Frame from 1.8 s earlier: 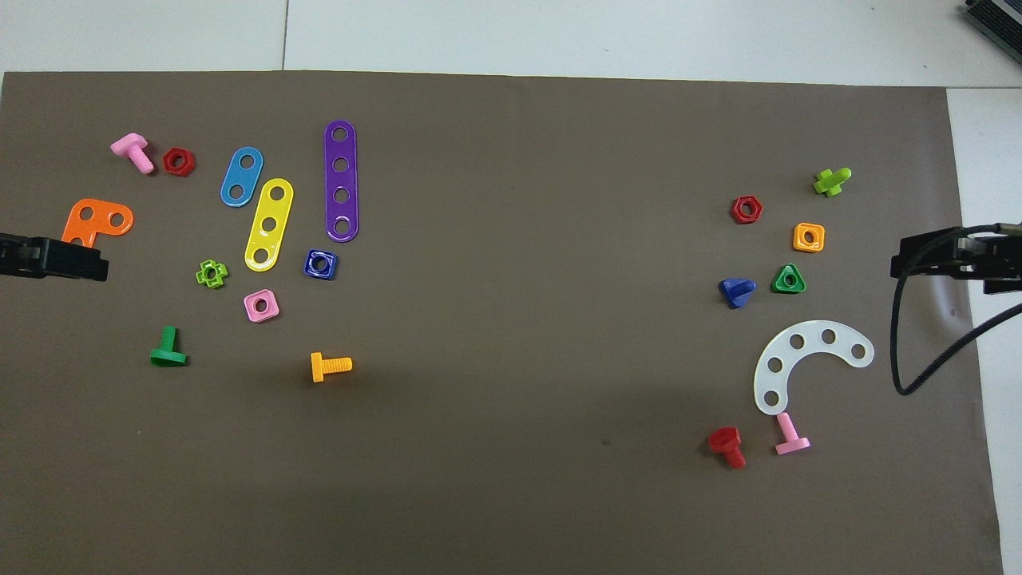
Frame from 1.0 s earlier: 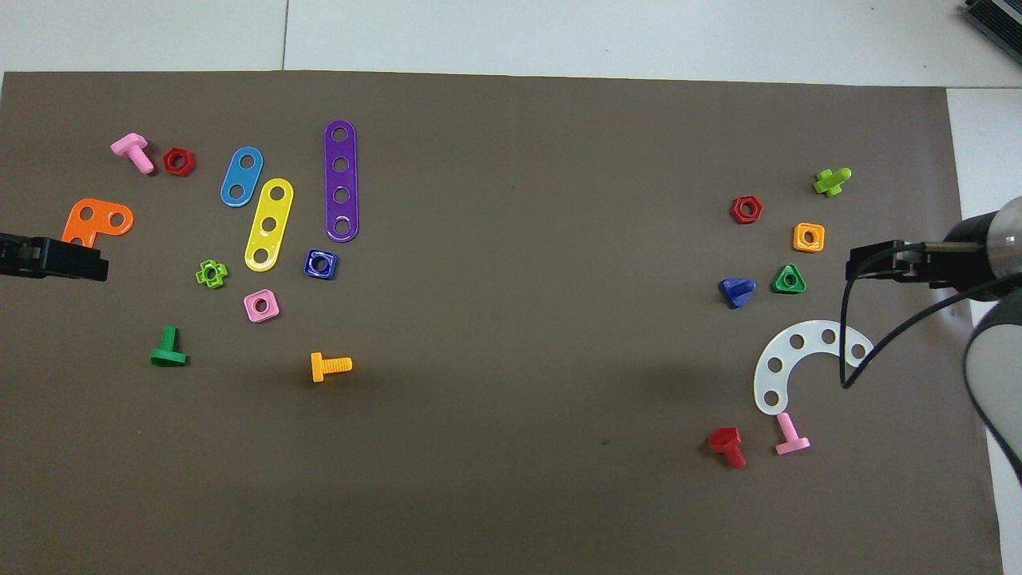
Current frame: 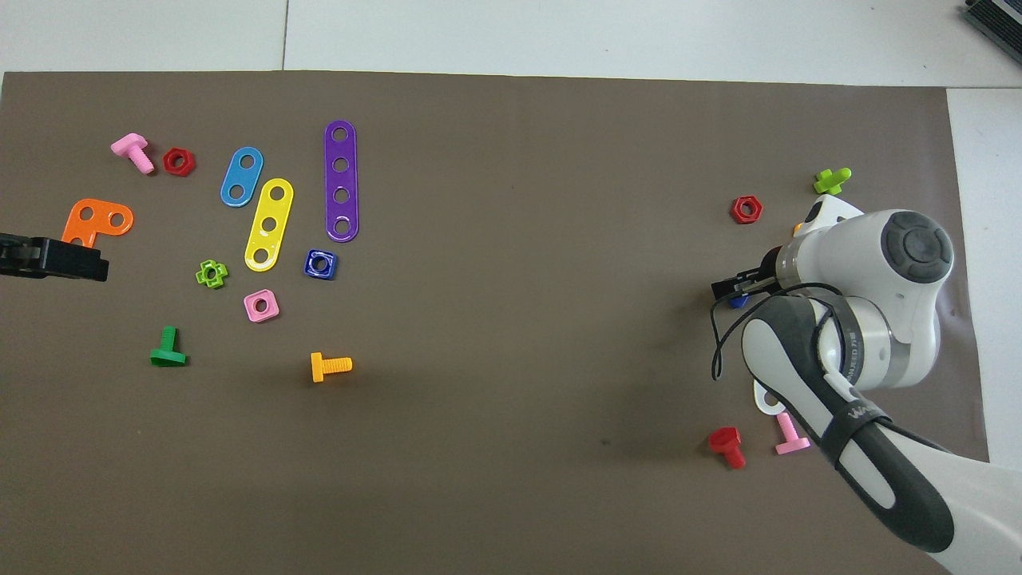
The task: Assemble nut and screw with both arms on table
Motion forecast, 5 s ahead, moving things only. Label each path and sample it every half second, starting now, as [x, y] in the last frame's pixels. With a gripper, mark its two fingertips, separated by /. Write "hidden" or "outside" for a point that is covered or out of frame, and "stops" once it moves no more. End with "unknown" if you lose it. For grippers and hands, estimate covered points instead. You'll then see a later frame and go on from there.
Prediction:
blue triangular-head screw: [736, 292] [736, 292] [736, 292] [736, 287] [656, 262] hidden hidden hidden [501, 283] stops
robot's left gripper: [95, 268]/[7, 263] [95, 268]/[8, 263] [95, 268]/[8, 263] [95, 268]/[7, 263] [96, 268]/[8, 263] [96, 268]/[8, 263] [96, 269]/[8, 264] [118, 282]/[38, 281] [204, 243]/[135, 239] [282, 222]/[225, 216] [330, 238]/[282, 230]
robot's right gripper: [767, 274]/[718, 289] [747, 283]/[727, 289] [744, 281]/[728, 286] [741, 278]/[730, 281] [686, 236]/[673, 236] [540, 272]/[527, 270] [507, 279]/[496, 277] [512, 276]/[489, 273] [600, 236]/[539, 220] [750, 244]/[677, 233] [922, 276]/[843, 266]

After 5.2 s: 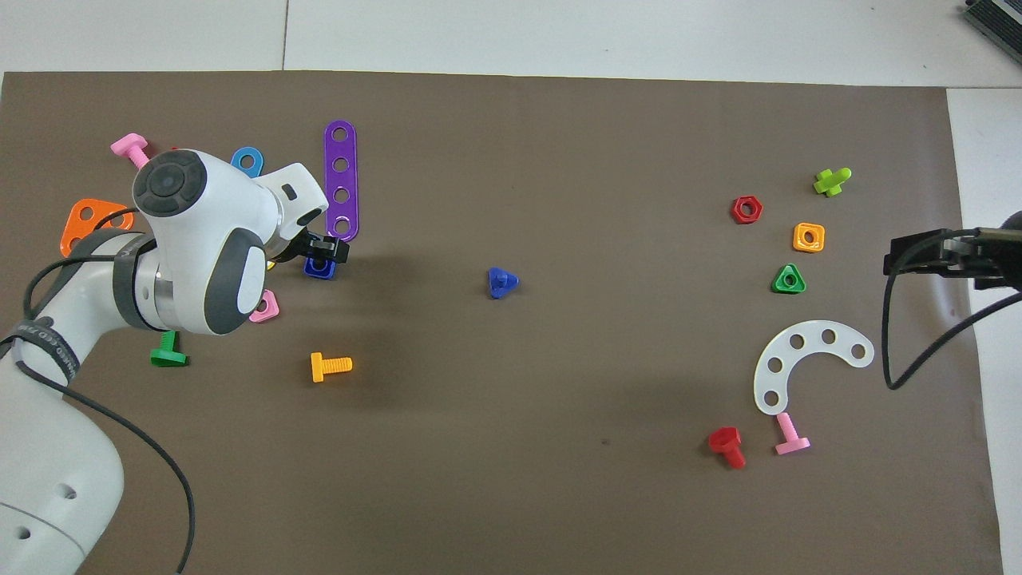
blue square nut: [321, 264] [321, 264] [321, 264] [320, 260] [363, 257] [430, 263] [494, 273] hidden hidden hidden hidden
robot's left gripper: [336, 252]/[292, 245] [337, 266]/[299, 259] [334, 268]/[302, 262] [330, 266]/[305, 261] [366, 253]/[338, 249] [462, 271]/[433, 269] [499, 274]/[471, 272] [512, 279]/[484, 277] stops
robot's right gripper: [975, 278]/[890, 265] [998, 267]/[909, 252] [979, 271]/[892, 256] [979, 271]/[892, 257] [979, 271]/[892, 257] [979, 271]/[892, 257] [981, 272]/[895, 257] [984, 272]/[897, 256] [1000, 273]/[913, 256] [988, 272]/[901, 257] [988, 272]/[901, 257]

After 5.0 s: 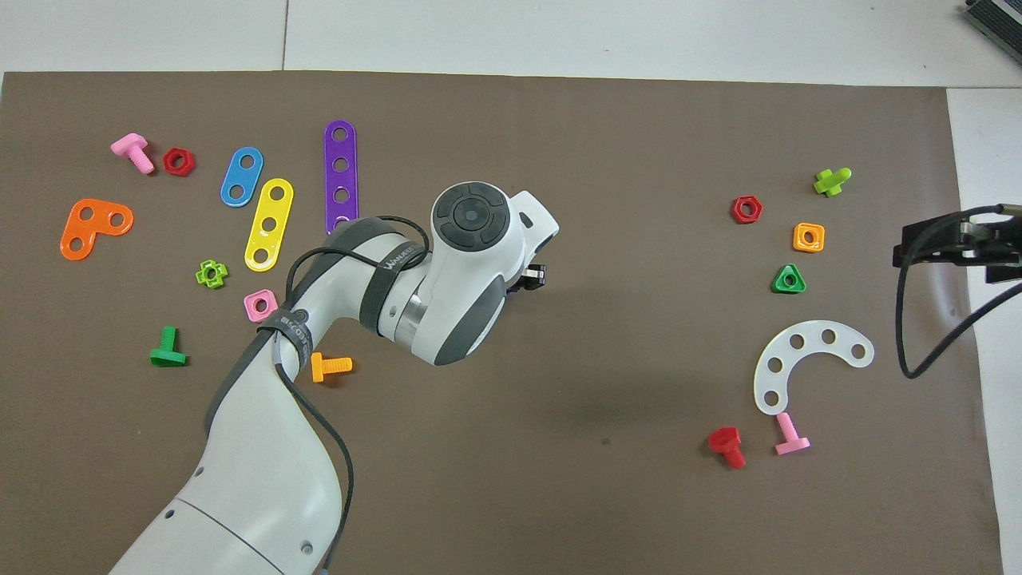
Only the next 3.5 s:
robot's left gripper: [513, 282]/[485, 280] [525, 280]/[475, 277] [490, 254]/[429, 255] [302, 223]/[230, 226] [153, 247]/[74, 250] [168, 264]/[79, 267] [153, 263]/[64, 268] [141, 259]/[55, 263]

